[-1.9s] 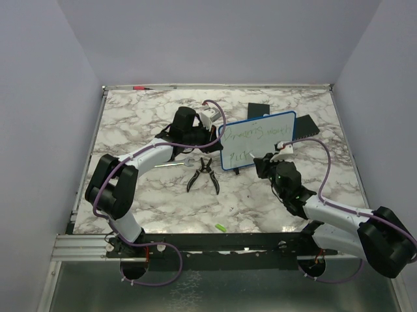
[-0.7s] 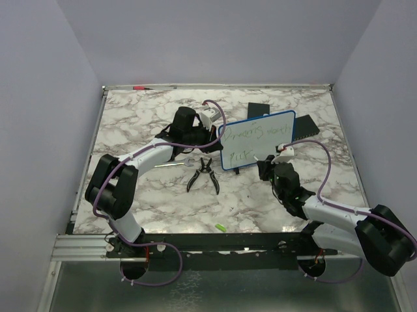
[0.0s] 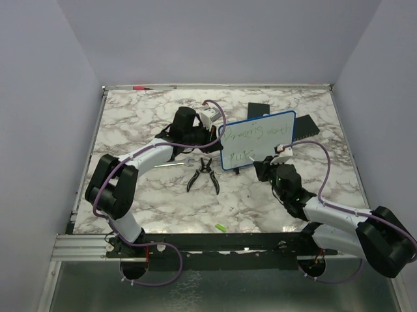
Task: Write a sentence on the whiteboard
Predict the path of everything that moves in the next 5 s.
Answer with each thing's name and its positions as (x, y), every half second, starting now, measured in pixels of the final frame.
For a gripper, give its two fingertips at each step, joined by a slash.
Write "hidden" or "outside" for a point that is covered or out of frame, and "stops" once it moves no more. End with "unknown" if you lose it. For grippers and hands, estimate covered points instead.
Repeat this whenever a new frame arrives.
white marker pen: (255, 162) (256, 161) (257, 160) (256, 159) (255, 159) (256, 158) (257, 158) (258, 158) (261, 157) (268, 154) (272, 154)
robot's right gripper: (256, 161)/(257, 161) (259, 160)/(260, 160) (260, 159)/(261, 159) (258, 158)/(259, 158) (257, 158)/(258, 158) (258, 158)/(259, 158) (258, 157)/(259, 157) (260, 157)/(261, 157) (263, 156)/(264, 156) (269, 155)/(270, 155) (275, 153)/(276, 153)

